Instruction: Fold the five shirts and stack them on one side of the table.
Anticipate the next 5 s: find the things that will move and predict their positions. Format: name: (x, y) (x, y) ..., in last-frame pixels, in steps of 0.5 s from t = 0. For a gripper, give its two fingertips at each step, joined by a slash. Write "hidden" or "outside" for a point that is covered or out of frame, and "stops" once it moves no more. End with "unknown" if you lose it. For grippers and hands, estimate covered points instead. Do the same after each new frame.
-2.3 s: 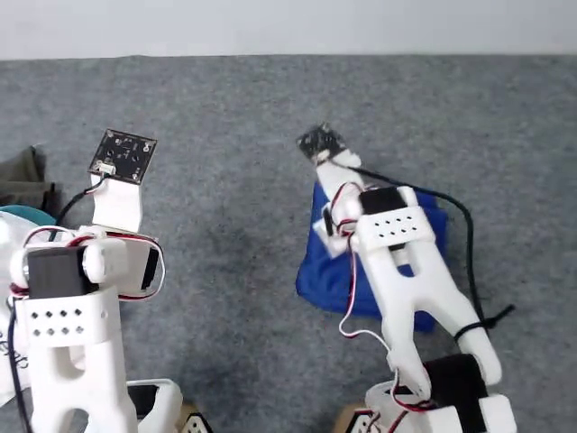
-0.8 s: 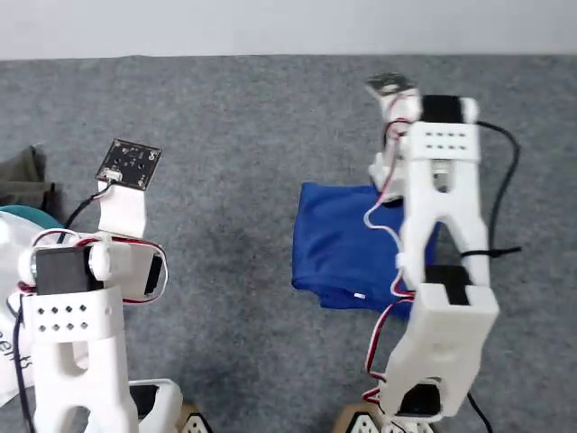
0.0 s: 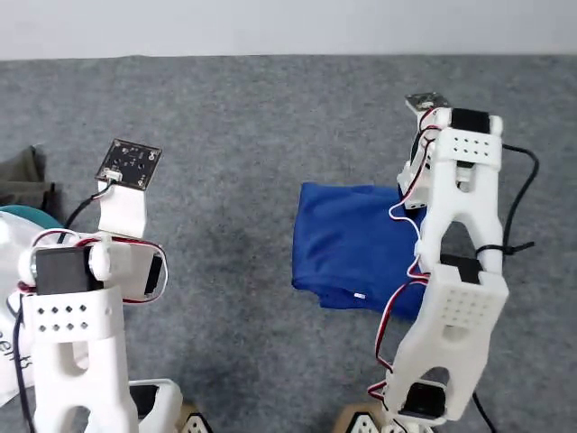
folded blue shirt: (368, 250) (368, 250) (370, 240) (370, 240) (370, 241) (370, 241) (370, 241) (370, 241) (370, 241) (370, 237) (370, 233)
left gripper: (120, 290)/(105, 288) (120, 290)/(105, 288) (120, 290)/(105, 288) (120, 290)/(105, 288) (117, 290)/(103, 288) (114, 290)/(99, 288) (92, 293)/(77, 293) (75, 297)/(60, 297) stops
right gripper: (412, 214)/(435, 212) (416, 215)/(428, 213) (425, 189)/(435, 187) (421, 184)/(441, 181) (411, 221)/(433, 217) (401, 268)/(422, 262) (375, 298)/(392, 291) (354, 302)/(367, 295) (347, 305)/(359, 299) (347, 289)/(358, 282) (346, 272)/(358, 265)

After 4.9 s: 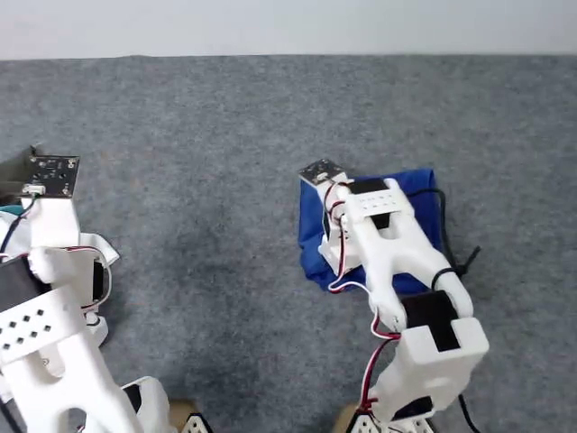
right gripper: (347, 272)/(359, 265) (342, 272)/(353, 265) (343, 268)/(355, 262) (344, 257)/(355, 251) (317, 259)/(329, 252) (316, 277)/(327, 270) (343, 276)/(355, 270) (369, 271)/(384, 265) (388, 253)/(417, 248) (400, 258)/(442, 261) (409, 260)/(451, 260)

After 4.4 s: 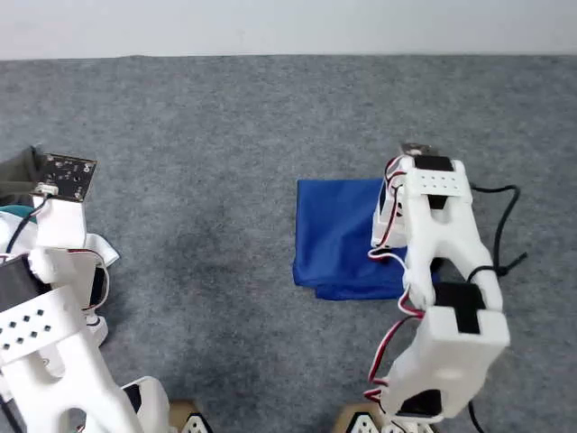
folded blue shirt: (365, 238) (373, 239) (382, 240) (392, 232) (403, 221) (414, 211) (417, 208) (434, 213) (497, 237) (512, 243) (518, 245)
right gripper: (398, 257)/(440, 261) (408, 260)/(449, 260) (417, 262)/(458, 260) (417, 254)/(463, 256) (415, 244)/(467, 251) (413, 234)/(472, 246) (413, 242)/(462, 252) (441, 244)/(466, 251) (532, 245)/(545, 252) (564, 253)/(568, 260) (565, 247)/(575, 257)

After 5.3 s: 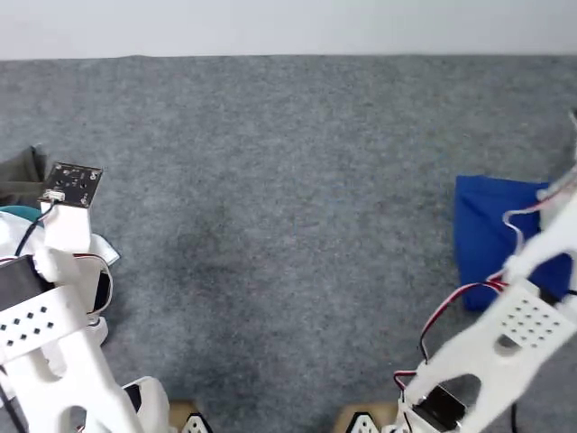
white shirt with cartoon print: (38, 300) (38, 300) (38, 300) (38, 300) (42, 300) (68, 296) (173, 277) (257, 263) (252, 266) stops
left gripper: (78, 305)/(63, 302) (78, 305)/(63, 302) (78, 305)/(63, 302) (62, 316)/(31, 318) (56, 302)/(33, 303) (73, 281)/(59, 279) (166, 260)/(139, 254) (215, 246)/(177, 239) (93, 257)/(47, 262) (78, 275)/(30, 288) (85, 283)/(37, 296)
right gripper: (547, 232)/(575, 244) (540, 227)/(569, 238) (528, 207)/(556, 218) (487, 231)/(518, 242) (463, 270)/(495, 278) (449, 302)/(479, 307) (448, 302)/(477, 306) (436, 298)/(464, 299) (377, 284)/(404, 271) (319, 246)/(348, 233) (300, 230)/(322, 220)

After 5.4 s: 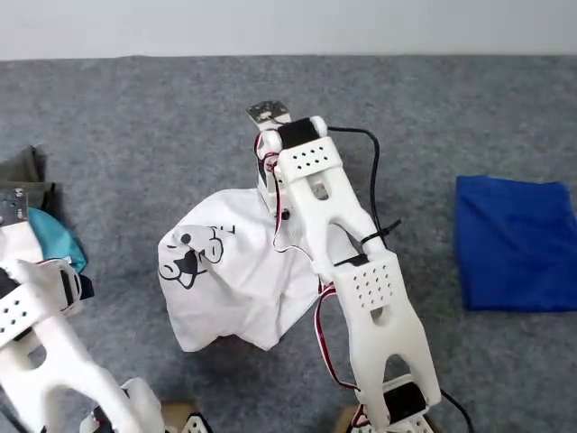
white shirt with cartoon print: (252, 266) (276, 246) (301, 226) (312, 218) (313, 217) (314, 216) (317, 212) (317, 189) (294, 148) (243, 125) (248, 185)
left gripper: (91, 289)/(43, 303) (134, 281)/(85, 288) (177, 274)/(127, 272) (222, 274)/(175, 262) (268, 279)/(227, 255) (305, 325)/(270, 300) (292, 326)/(271, 305) (247, 238)/(235, 231) (133, 113)/(120, 112) (52, 47)/(38, 49) (151, 58)/(137, 58)
right gripper: (285, 216)/(301, 210) (338, 171)/(352, 165) (392, 125)/(403, 121) (414, 106)/(424, 102) (415, 105)/(426, 101) (417, 104)/(427, 100) (425, 102)/(435, 99) (437, 96)/(448, 93) (473, 71)/(487, 69) (464, 69)/(478, 65) (388, 162)/(400, 155)

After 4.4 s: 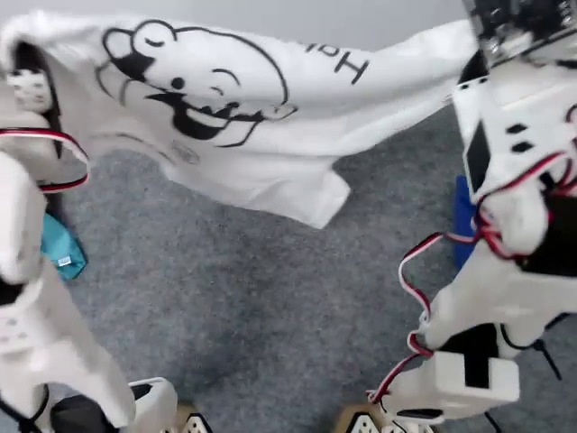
white shirt with cartoon print: (242, 113) (247, 173) (257, 202) (280, 209) (294, 211) (291, 210) (291, 210) (293, 204) (275, 176) (259, 162) (265, 211)
left gripper: (32, 45)/(18, 47) (132, 56)/(117, 56) (188, 100)/(164, 95) (208, 132)/(175, 125) (232, 193)/(197, 178) (267, 297)/(239, 268) (265, 298)/(243, 276) (242, 262)/(231, 253) (162, 133)/(148, 132) (61, 70)/(45, 43) (12, 127)/(8, 120)
right gripper: (480, 51)/(494, 47) (403, 144)/(416, 137) (392, 175)/(404, 169) (428, 181)/(440, 176) (452, 182)/(464, 179) (446, 180)/(458, 178) (444, 180)/(456, 178) (430, 192)/(442, 189) (460, 161)/(473, 158) (499, 110)/(521, 112) (541, 126)/(566, 130)

